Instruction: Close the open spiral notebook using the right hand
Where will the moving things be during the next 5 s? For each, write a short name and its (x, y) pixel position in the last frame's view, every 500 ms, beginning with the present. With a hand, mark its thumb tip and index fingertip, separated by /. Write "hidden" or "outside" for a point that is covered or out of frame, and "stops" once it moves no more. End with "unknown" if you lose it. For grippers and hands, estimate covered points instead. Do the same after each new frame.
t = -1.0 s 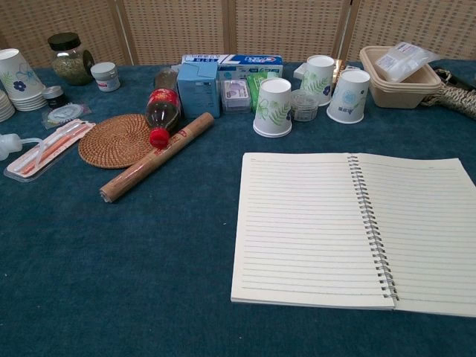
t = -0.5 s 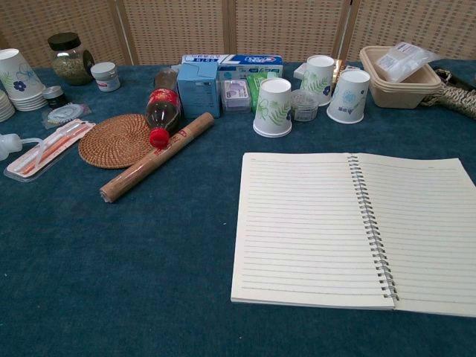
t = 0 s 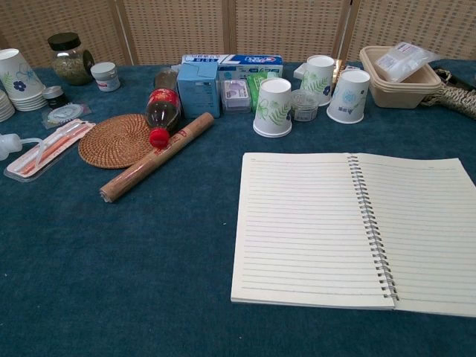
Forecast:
white spiral notebook: (374, 232) (374, 232) (374, 232) (381, 236) (407, 250) (442, 265) (459, 273) (464, 275) stops
right robot hand: outside (475, 277)/(434, 190) (471, 308)/(399, 218) (473, 331)/(406, 241) (475, 351)/(428, 260) outside outside outside outside outside outside

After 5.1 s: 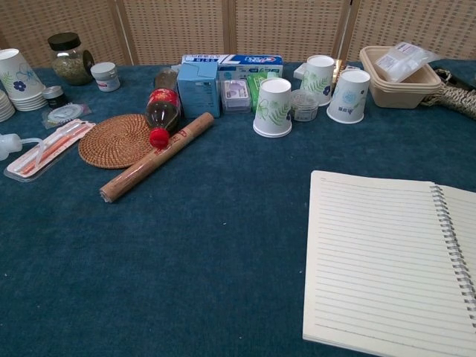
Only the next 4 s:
white spiral notebook: (464, 275) (455, 271) (427, 254) (416, 244) (402, 233) (356, 231) (338, 238) stops
right robot hand: outside outside outside outside outside (413, 224)/(425, 67) (363, 259)/(341, 123) (356, 263)/(312, 142) (442, 234)/(392, 120)

